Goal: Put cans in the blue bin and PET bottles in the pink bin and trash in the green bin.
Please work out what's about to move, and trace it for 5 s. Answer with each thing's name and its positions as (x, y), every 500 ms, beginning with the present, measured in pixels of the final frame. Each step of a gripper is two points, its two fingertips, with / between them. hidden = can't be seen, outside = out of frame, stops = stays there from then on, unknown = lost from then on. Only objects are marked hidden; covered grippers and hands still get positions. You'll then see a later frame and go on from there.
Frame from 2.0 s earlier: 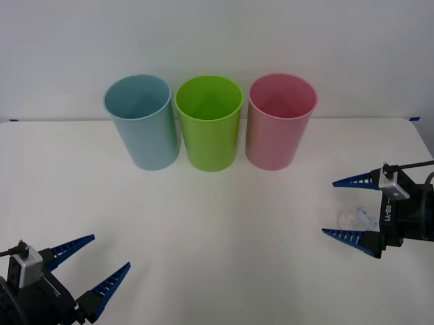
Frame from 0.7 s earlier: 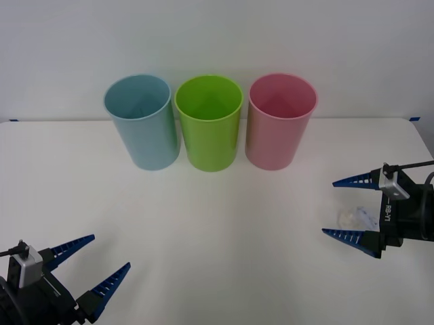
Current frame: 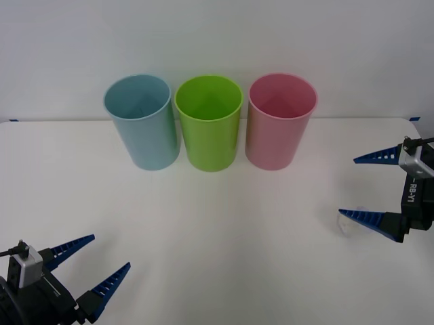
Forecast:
robot's right gripper: (345, 208)/(359, 162) (376, 202)/(396, 157) (399, 206)/(423, 165) (392, 225)/(414, 190) (394, 237)/(416, 204) (389, 243)/(411, 211) (372, 239)/(393, 210) (360, 240)/(381, 213) (352, 237)/(373, 211) (345, 233)/(366, 208) (341, 233)/(362, 208)

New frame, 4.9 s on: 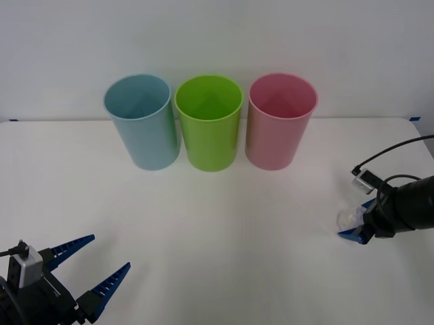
crumpled white paper ball: (356, 221) (358, 220) (360, 218) (359, 212) (350, 193) (337, 168) (324, 144) (271, 87) (236, 63) (214, 62) (208, 75)
robot's right gripper: (341, 233)/(362, 208) (343, 231)/(360, 210) (353, 221)/(357, 216) (351, 217)/(354, 212) (359, 214)/(362, 208) (350, 204)/(353, 196) (307, 143)/(310, 136) (256, 80)/(260, 75) (213, 61)/(219, 57) (203, 60)/(209, 57) (198, 76)/(203, 72)

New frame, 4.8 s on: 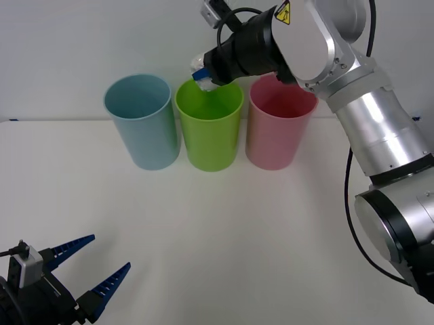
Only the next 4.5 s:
crumpled white paper ball: (208, 72) (207, 80) (206, 87) (205, 93) hidden hidden hidden hidden hidden hidden
robot's right gripper: (198, 72)/(204, 68) (195, 79)/(200, 75) (197, 79)/(203, 76) (185, 85)/(212, 64) (183, 85)/(213, 62) (199, 60)/(230, 36) (264, 99)/(289, 65) (326, 174)/(341, 129) (351, 232)/(366, 185) (367, 282)/(379, 232)

